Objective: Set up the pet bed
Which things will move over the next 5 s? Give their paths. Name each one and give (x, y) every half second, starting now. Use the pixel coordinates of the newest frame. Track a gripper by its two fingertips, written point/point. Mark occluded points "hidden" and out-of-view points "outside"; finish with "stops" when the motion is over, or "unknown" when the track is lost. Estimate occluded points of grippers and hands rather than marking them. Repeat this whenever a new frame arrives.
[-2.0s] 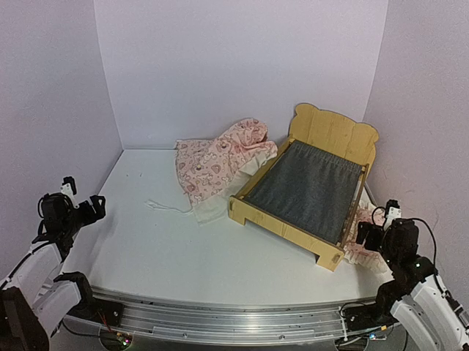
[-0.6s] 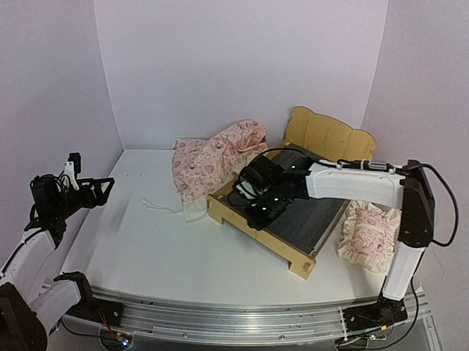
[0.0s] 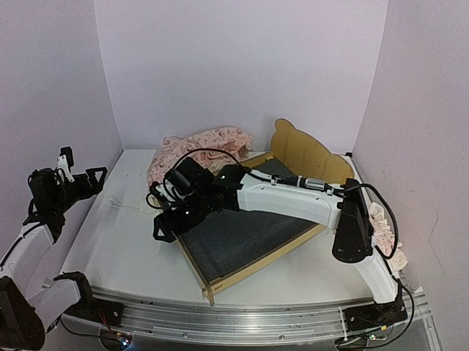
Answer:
pink ruffled mattress pad: (196, 161) (196, 161) (196, 161) (197, 160) (197, 159) (198, 159) (198, 158) (199, 154) (202, 133) (214, 169) (225, 194)
robot's left gripper: (86, 176)/(105, 169) (120, 195)/(137, 184) (149, 204)/(169, 198) (151, 164)/(173, 170) (138, 162)/(158, 166) (140, 178)/(155, 178) (146, 184)/(158, 184) (154, 175)/(154, 175) (146, 127)/(146, 127) (154, 153)/(154, 153) (166, 201)/(166, 201)
robot's right gripper: (157, 236)/(176, 225) (290, 142)/(315, 143) (333, 165)/(347, 163) (333, 182)/(337, 182) (331, 129)/(350, 132) (260, 112)/(274, 115) (233, 154)/(247, 157) (237, 158)/(237, 158) (246, 114)/(246, 114) (277, 118)/(277, 118) (298, 162)/(298, 162)

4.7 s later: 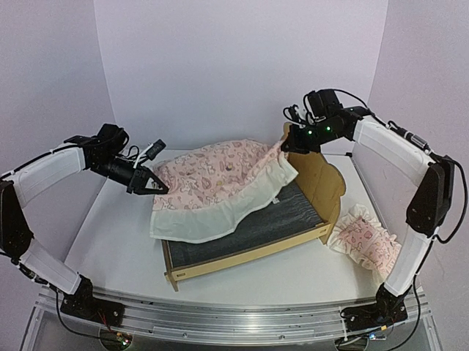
wooden pet bed: (249, 209) (249, 209) (249, 209) (249, 209) (251, 209) (254, 209) (256, 208) (256, 208) (256, 208) (255, 207) (247, 194)
pink ruffled mattress pad: (219, 188) (229, 198) (236, 208) (234, 215) (235, 215) (239, 212) (245, 206) (245, 207) (245, 208) (244, 208) (238, 194)
robot's left gripper: (167, 189)/(167, 189) (170, 213)/(170, 213) (168, 221)/(164, 226) (152, 164)/(159, 170) (151, 174)/(162, 177) (163, 175)/(163, 175) (177, 155)/(177, 155) (172, 158)/(183, 163) (155, 176)/(162, 184) (157, 210)/(164, 215) (157, 180)/(165, 184)
robot's right gripper: (283, 148)/(283, 148) (305, 168)/(305, 168) (313, 179)/(322, 180) (286, 141)/(299, 143) (256, 164)/(271, 163) (269, 165)/(269, 165) (287, 137)/(287, 137) (281, 142)/(293, 142) (323, 141)/(342, 142) (324, 175)/(331, 175) (309, 170)/(320, 172)

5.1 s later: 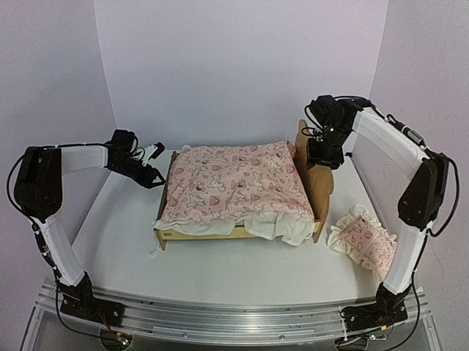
pink ruffled mattress pad: (236, 190) (236, 190) (236, 190) (236, 190) (236, 190) (236, 190) (237, 189) (246, 185) (250, 182) (254, 178) (252, 182)
robot's left gripper: (157, 178)/(165, 183) (142, 204)/(144, 213) (149, 240)/(150, 254) (150, 245)/(152, 258) (150, 246)/(150, 246) (133, 193)/(133, 193) (134, 149)/(134, 149) (139, 139)/(139, 139) (149, 144)/(149, 144) stops
robot's right gripper: (306, 168)/(320, 170) (308, 135)/(323, 136) (251, 174)/(262, 171) (245, 168)/(257, 165) (237, 179)/(248, 176) (205, 230)/(214, 217) (204, 226)/(204, 225) (219, 190)/(219, 190) (222, 163)/(222, 163) (225, 152)/(225, 152) (230, 155)/(230, 155)

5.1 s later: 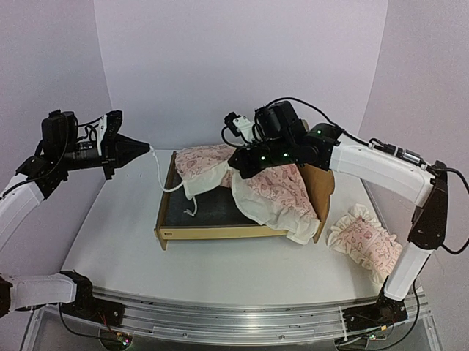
robot's left gripper: (149, 147)/(149, 147) (153, 212)/(153, 218) (165, 217)/(164, 231) (186, 194)/(186, 207) (190, 205)/(187, 217) (190, 208)/(188, 214) (185, 212)/(185, 212) (177, 228)/(177, 228) (186, 207)/(186, 207) (185, 217)/(185, 217) (181, 205)/(177, 217)
robot's right gripper: (230, 162)/(230, 162) (234, 160)/(234, 160) (227, 166)/(227, 166) (230, 166)/(230, 166) (231, 167)/(231, 167) (232, 165)/(232, 165) (230, 165)/(230, 165) (227, 170)/(227, 170) (226, 178)/(226, 178) (226, 178)/(226, 178) (228, 192)/(228, 192)

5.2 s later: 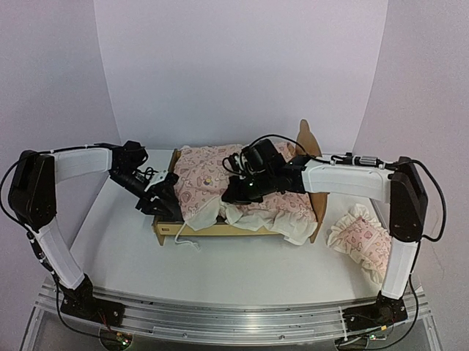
robot's left gripper: (178, 202)/(173, 215) (179, 205)/(172, 222) (192, 215)/(184, 234) (186, 211)/(186, 211) (172, 193)/(172, 193) (174, 191)/(174, 191) (176, 189)/(176, 189) (177, 189)/(177, 189) (177, 190)/(177, 190) (175, 191)/(175, 191) (168, 182)/(172, 195)
robot's right gripper: (225, 198)/(225, 198) (212, 197)/(214, 198) (202, 200)/(218, 198) (214, 194)/(230, 191) (213, 207)/(225, 204) (193, 220)/(197, 219) (197, 215)/(202, 213) (197, 213)/(197, 213) (188, 217)/(188, 217) (197, 213)/(197, 212) (203, 209)/(207, 208)

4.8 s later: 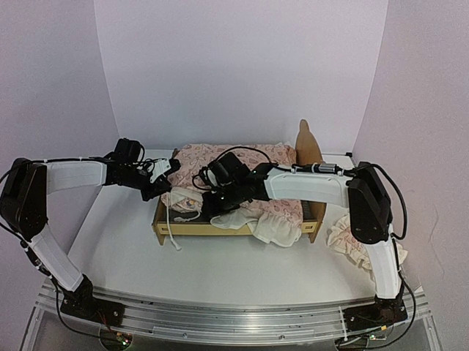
robot's left gripper: (169, 186)/(171, 190) (173, 178)/(174, 194) (197, 211)/(194, 223) (182, 197)/(184, 208) (174, 188)/(177, 199) (175, 189)/(179, 199) (176, 191)/(180, 201) (176, 192)/(180, 202) (176, 192)/(180, 202) (176, 192)/(180, 203) (182, 183)/(182, 197)
robot's right gripper: (203, 211)/(206, 211) (197, 204)/(199, 203) (198, 204)/(199, 204) (203, 201)/(206, 201) (201, 185)/(206, 185) (188, 202)/(194, 201) (194, 210)/(201, 210) (191, 218)/(194, 218) (190, 221)/(190, 221) (190, 224)/(190, 224) (197, 229)/(201, 228)

